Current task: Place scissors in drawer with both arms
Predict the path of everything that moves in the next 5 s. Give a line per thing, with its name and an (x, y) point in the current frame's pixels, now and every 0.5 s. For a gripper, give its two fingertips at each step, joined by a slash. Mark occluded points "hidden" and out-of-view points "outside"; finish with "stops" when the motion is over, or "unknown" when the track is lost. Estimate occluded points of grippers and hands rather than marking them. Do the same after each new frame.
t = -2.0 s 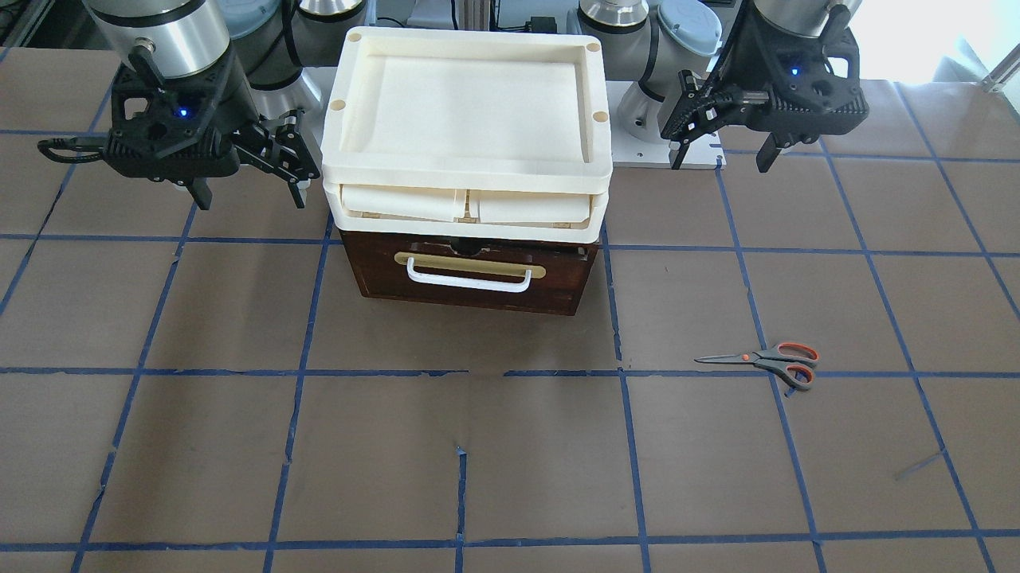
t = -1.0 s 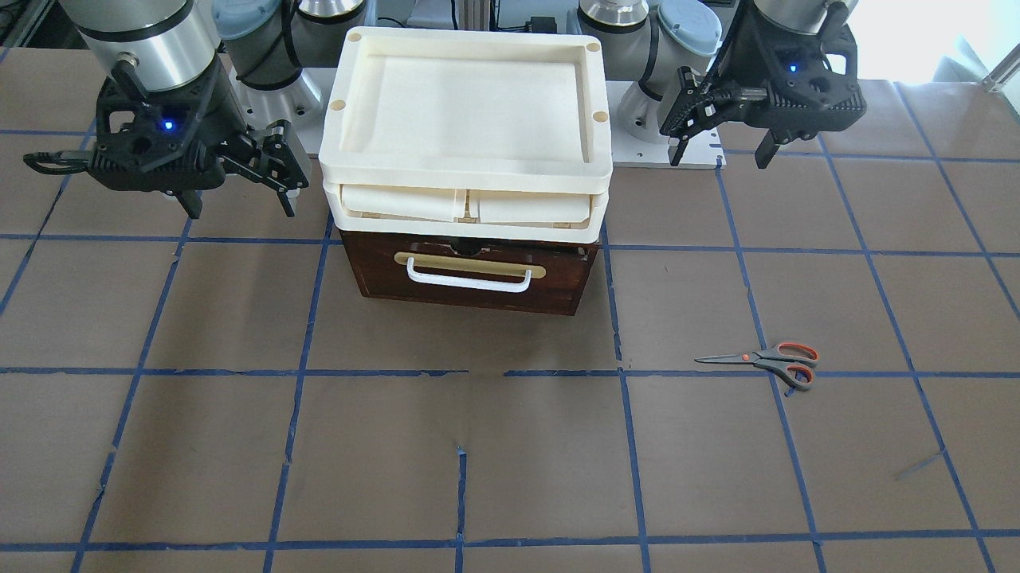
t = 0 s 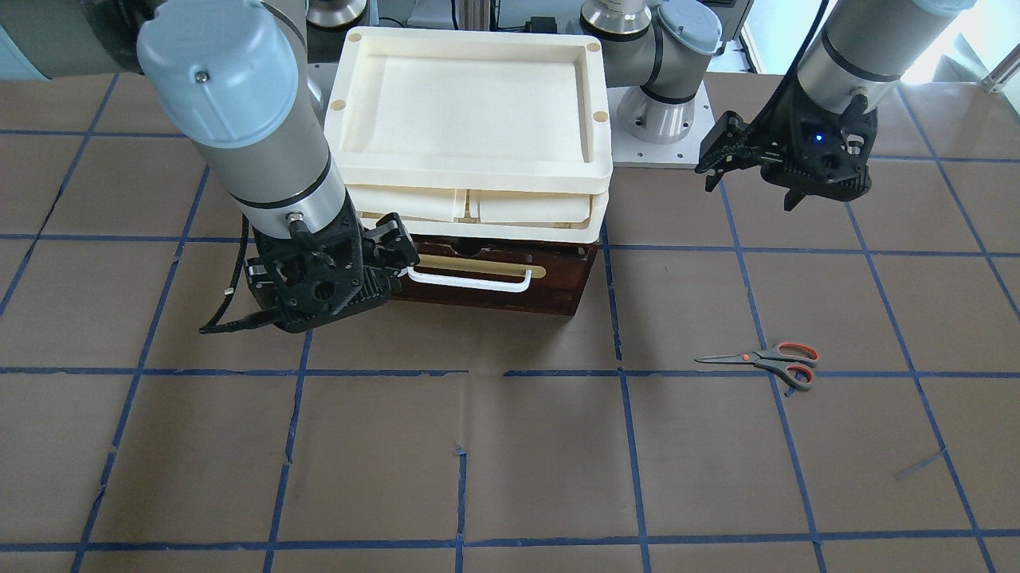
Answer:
robot's left gripper: (779, 204)/(708, 186) (791, 259)/(728, 230) (797, 296)/(745, 258) (784, 335)/(748, 288) (789, 357)/(769, 306) (777, 370)/(760, 320) (771, 379)/(757, 331) (769, 384)/(759, 341) (765, 377)/(760, 352) stops
robot's right gripper: (393, 286)/(314, 313) (421, 285)/(361, 337) (443, 281)/(403, 340) (445, 261)/(415, 320) (443, 259)/(415, 318) (442, 260)/(415, 317) (444, 259)/(418, 315) (449, 261)/(423, 316) (448, 266)/(424, 322) (446, 275)/(424, 332) (445, 282)/(423, 341)

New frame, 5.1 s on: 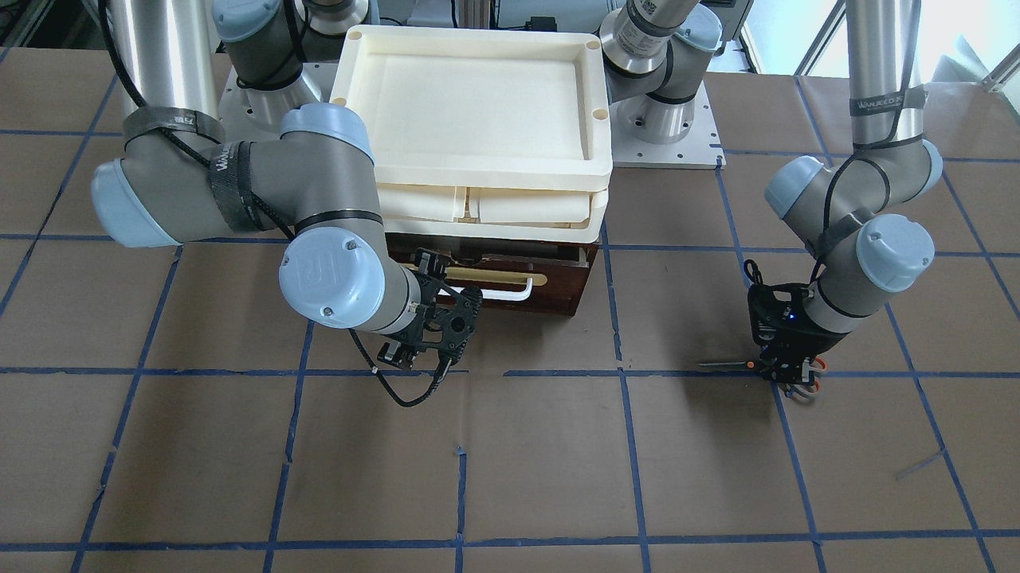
scissors with orange and grey handles: (779, 366) (785, 370) (787, 367) (788, 362) (789, 357) (786, 343) (788, 337) (790, 334) (784, 328) (758, 315) (729, 309)
wooden drawer with white handle: (469, 234) (469, 242) (468, 252) (466, 262) (465, 272) (464, 282) (463, 290) (463, 297) (462, 305) (461, 314) (461, 315)
robot's left gripper: (766, 377)/(763, 360) (774, 381)/(771, 363) (775, 381)/(772, 363) (774, 374)/(770, 356) (775, 366)/(771, 347) (771, 353)/(766, 333) (778, 346)/(773, 326) (779, 344)/(774, 324) (777, 338)/(771, 317) (744, 325)/(739, 304) (719, 320)/(713, 298)
robot's right gripper: (444, 285)/(421, 344) (442, 297)/(420, 356) (442, 315)/(419, 376) (443, 331)/(419, 394) (439, 339)/(415, 402) (438, 352)/(414, 416) (439, 363)/(415, 427) (438, 375)/(413, 440) (437, 387)/(410, 452) (436, 397)/(409, 464) (435, 406)/(407, 473)

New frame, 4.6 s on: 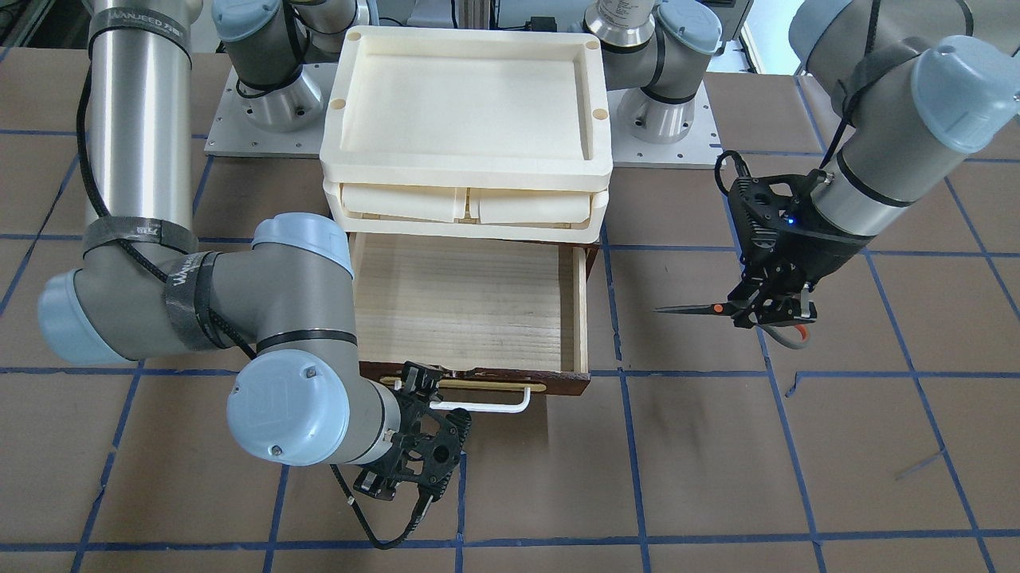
scissors with orange and grey handles: (754, 314) (725, 308) (676, 304) (625, 301) (574, 298) (540, 306) (506, 315) (483, 321) stops
robot's left gripper: (739, 324)/(734, 303) (715, 319)/(709, 298) (679, 310)/(673, 289) (626, 305)/(621, 284) (563, 307)/(559, 286) (513, 321)/(511, 299) (485, 326)/(485, 305) (470, 325)/(470, 304) (468, 328)/(469, 293) (504, 316)/(496, 265) (638, 283)/(602, 229)
robot's right gripper: (436, 399)/(408, 466) (435, 406)/(407, 474) (427, 395)/(396, 466) (363, 364)/(317, 438) (288, 290)/(225, 356) (222, 246)/(139, 304) (216, 238)/(123, 282) (199, 232)/(100, 264) (193, 215)/(93, 239) (193, 215)/(93, 232) (220, 222)/(122, 229)

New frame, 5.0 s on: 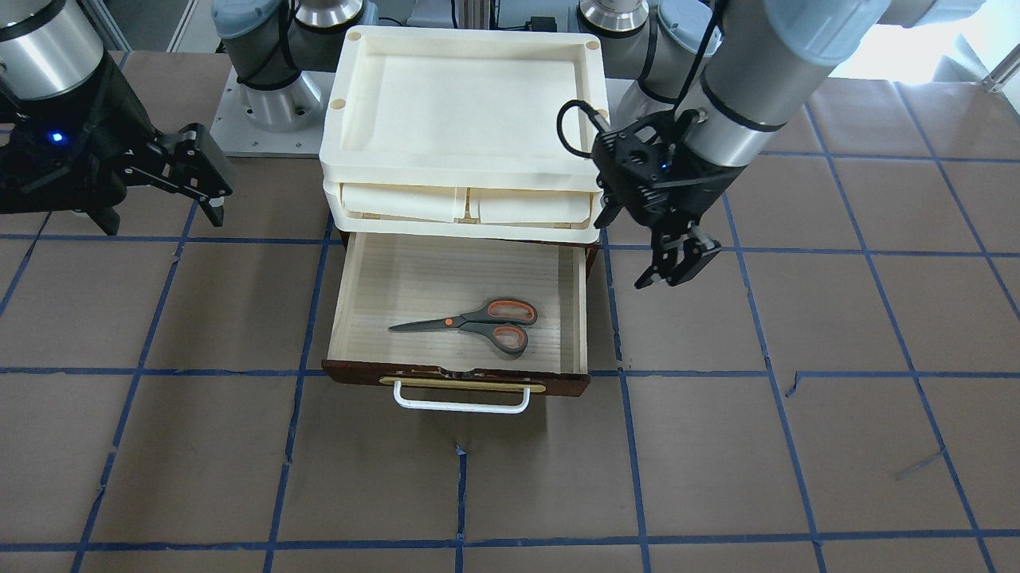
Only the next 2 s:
robot's left gripper: (638, 283)/(602, 229) (735, 235)/(674, 195) (768, 185)/(693, 170) (756, 158)/(684, 156) (754, 161)/(682, 163)
robot's right gripper: (220, 222)/(122, 229) (253, 232)/(162, 239) (259, 236)/(170, 244) (268, 235)/(179, 244) (272, 236)/(183, 245)

